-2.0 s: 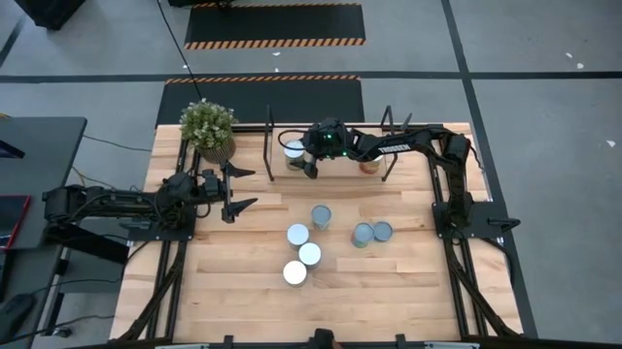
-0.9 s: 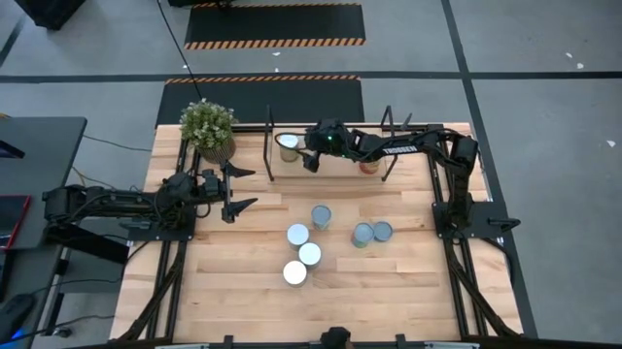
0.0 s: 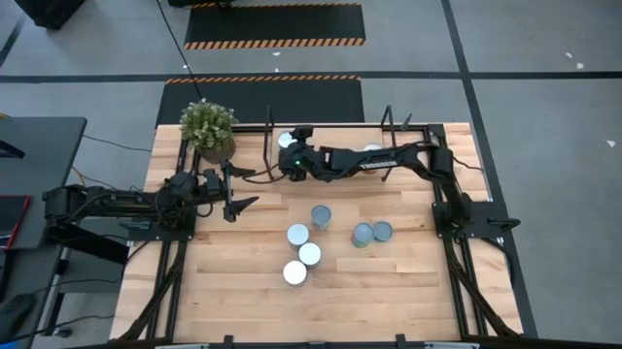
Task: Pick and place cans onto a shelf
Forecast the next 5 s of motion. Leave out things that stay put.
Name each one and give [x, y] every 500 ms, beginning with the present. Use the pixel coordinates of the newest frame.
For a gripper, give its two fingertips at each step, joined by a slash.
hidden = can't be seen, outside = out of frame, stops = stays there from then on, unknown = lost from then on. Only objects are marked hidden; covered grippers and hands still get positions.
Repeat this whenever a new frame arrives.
robot's right gripper: [288, 154]/[291, 132] [291, 145]/[293, 123] [298, 142]/[301, 120] [294, 141]/[296, 119] [290, 170]/[292, 146] [293, 202]/[290, 175] [289, 233]/[284, 207] [285, 250]/[280, 223] [290, 249]/[284, 223] [292, 247]/[287, 221] [297, 241]/[293, 215]

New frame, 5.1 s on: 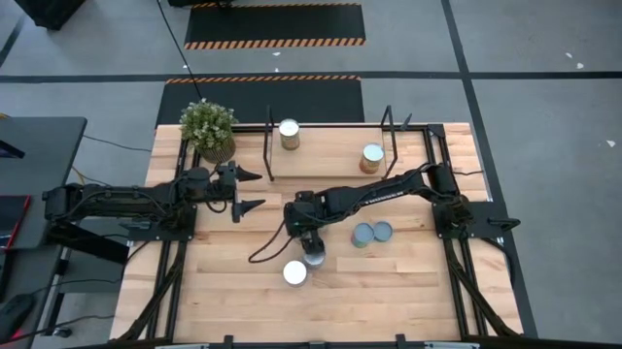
yellow-brown can: hidden hidden [288, 185] [288, 160] [289, 158] [290, 159] [291, 158] [290, 156] stops
robot's right gripper: [301, 240]/[297, 215] [299, 235]/[296, 214] [286, 192]/[285, 171] [289, 167]/[288, 146] [291, 166]/[290, 146] [290, 165]/[290, 143] [292, 161]/[292, 137] [301, 155]/[303, 132] [317, 161]/[317, 138] [351, 160]/[354, 136] [357, 166]/[357, 142]

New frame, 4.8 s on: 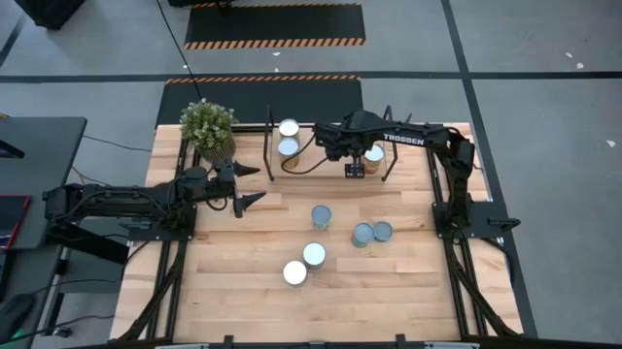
robot's right gripper: [355, 164]/[355, 140] [367, 165]/[364, 142] [371, 166]/[368, 142] [372, 164]/[369, 142] [371, 166]/[368, 145] [347, 159]/[347, 138] [363, 163]/[366, 141] [365, 160]/[368, 136] [377, 162]/[380, 138] [382, 166]/[381, 141] [374, 165]/[376, 142]

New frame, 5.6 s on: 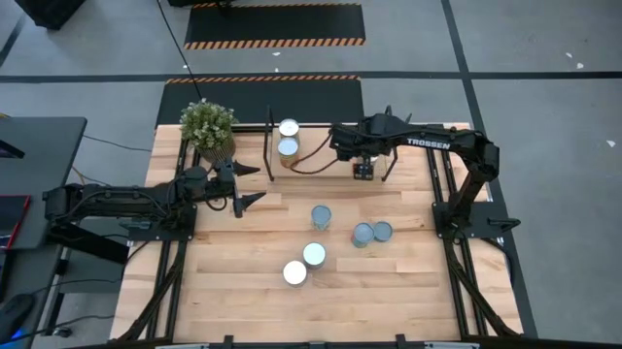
small can with gray lid: [321, 217] [321, 217] [321, 217] [321, 217] [321, 217] [321, 217] hidden hidden hidden [356, 130] [361, 135]
robot's right gripper: [360, 164]/[362, 139] [353, 153]/[355, 131] [355, 147]/[358, 124] [320, 174]/[322, 150] [303, 215]/[304, 190] [307, 223]/[307, 198] [314, 225]/[315, 202] [315, 214]/[315, 195] [329, 164]/[332, 146] [342, 137]/[350, 122] [352, 138]/[362, 122]

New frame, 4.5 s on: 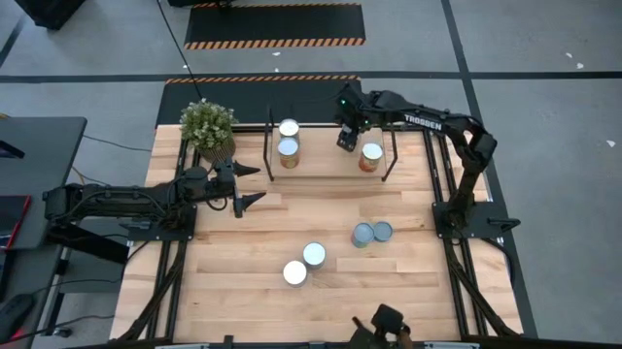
small can with gray lid: [356, 130] [361, 135] [362, 137] [363, 137] [368, 138] stops
robot's right gripper: [342, 137]/[350, 122] [352, 138]/[362, 122] [349, 131]/[360, 113] [346, 126]/[357, 109] [357, 128]/[368, 111] [314, 174]/[317, 153] [307, 240]/[303, 217] [326, 258]/[323, 231] [318, 253]/[315, 226] [332, 257]/[327, 230] [315, 269]/[309, 243]

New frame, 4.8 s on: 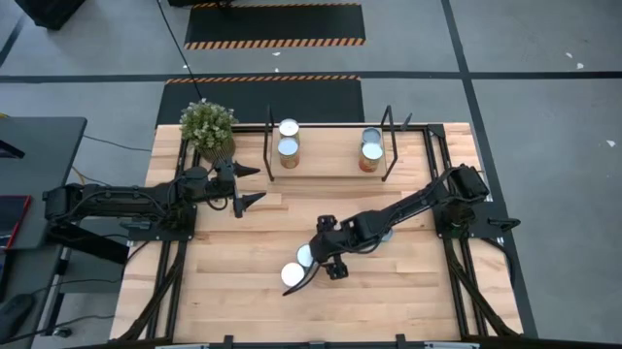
green can with silver lid: [308, 258] [306, 255] [305, 239] [307, 182] [309, 158] [309, 156] [310, 154] stops
robot's left gripper: [260, 171]/[266, 193] [260, 171]/[266, 193] [260, 171]/[266, 193] [260, 171]/[266, 193] [260, 171]/[266, 193] [260, 171]/[266, 193] [260, 171]/[266, 193] [260, 172]/[266, 193] [260, 174]/[265, 195] [264, 204]/[259, 227] [259, 237]/[252, 263]
robot's right gripper: [321, 265]/[316, 239] [308, 269]/[304, 244] [306, 255]/[303, 236] [308, 190]/[307, 171] [311, 170]/[311, 152] [309, 167]/[310, 148] [314, 166]/[315, 144] [317, 158]/[317, 135] [321, 199]/[320, 176] [311, 264]/[302, 239] [307, 279]/[300, 254]

